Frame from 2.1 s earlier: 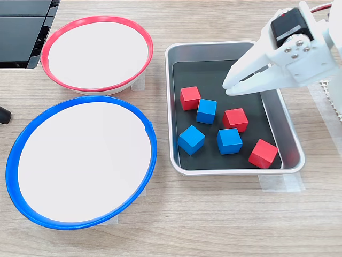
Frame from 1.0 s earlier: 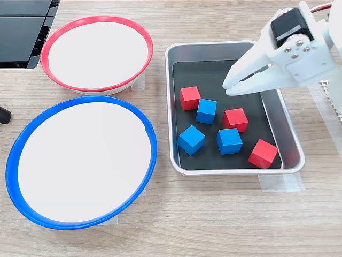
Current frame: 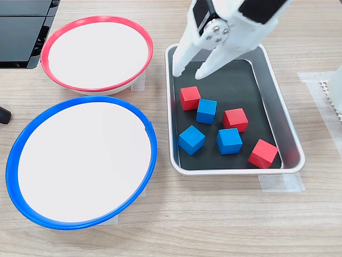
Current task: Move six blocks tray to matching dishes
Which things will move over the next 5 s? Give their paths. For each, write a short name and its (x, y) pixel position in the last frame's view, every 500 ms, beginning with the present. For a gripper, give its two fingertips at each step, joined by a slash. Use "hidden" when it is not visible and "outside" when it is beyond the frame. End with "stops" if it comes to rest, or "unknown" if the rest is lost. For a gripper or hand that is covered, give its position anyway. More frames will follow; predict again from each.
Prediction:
red cube: (190, 99) (193, 96) (199, 92) (126, 32) (82, 69) stops
blue cube: (206, 111) (207, 111) (206, 111) (206, 111) (206, 111) (206, 111) (211, 107) (219, 96) (162, 130) (104, 165) (70, 185)
gripper: (193, 80)/(179, 78) (208, 98)/(188, 101) (204, 94)/(197, 96) (134, 38)/(125, 36) (167, 55)/(166, 55) (215, 88)/(203, 107) (210, 107)/(206, 118) (212, 83)/(208, 90) (119, 134)/(103, 139) (204, 91)/(203, 91) (240, 101)/(211, 102)

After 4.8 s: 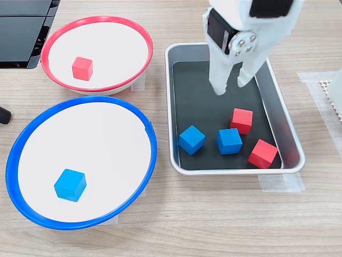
red cube: (242, 121) (242, 121) (242, 116) (170, 63) (112, 59) (103, 71) (103, 71) (103, 71) (103, 71) hidden (103, 71)
blue cube: (191, 140) (191, 140) (191, 140) (191, 140) (191, 140) (191, 140) (191, 140) (203, 135) (148, 105) (92, 171) (92, 171)
blue cube: (229, 141) (229, 141) (229, 141) (229, 141) (229, 141) (229, 141) (229, 141) (229, 141) (239, 145) stops
gripper: (237, 90)/(223, 95) (263, 111)/(234, 111) (244, 125)/(233, 124) (179, 53)/(170, 51) (115, 47)/(103, 43) (186, 68)/(186, 68) (196, 118)/(181, 132) (204, 133)/(200, 139) (150, 103)/(142, 107) (124, 127)/(103, 135) (238, 108)/(231, 117)

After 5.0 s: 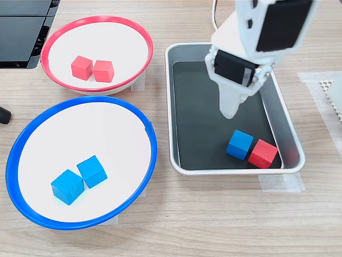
blue cube: (239, 145) (243, 141) (229, 126) (204, 103) (87, 108) (74, 146) (69, 162) stops
red cube: (263, 154) (263, 154) (263, 154) (263, 154) (263, 154) (263, 154) (263, 154) (263, 154) (263, 153) (265, 145) (173, 69)
gripper: (238, 108)/(231, 117) (237, 125)/(226, 145) (243, 138)/(236, 153) (209, 106)/(204, 112) (98, 116)/(86, 119) (159, 112)/(159, 112) (254, 124)/(248, 135) (251, 138)/(241, 155) (259, 147)/(251, 165) (261, 151)/(258, 161) (189, 78)/(186, 83)

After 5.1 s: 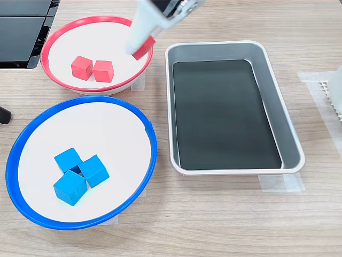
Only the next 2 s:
red cube: (103, 71) (97, 75) stops
red cube: (141, 46) (93, 55) stops
gripper: (146, 48)/(141, 51) (131, 30)/(115, 35) (181, 40)/(181, 40) (221, 84)/(221, 84) (227, 86)/(227, 86)

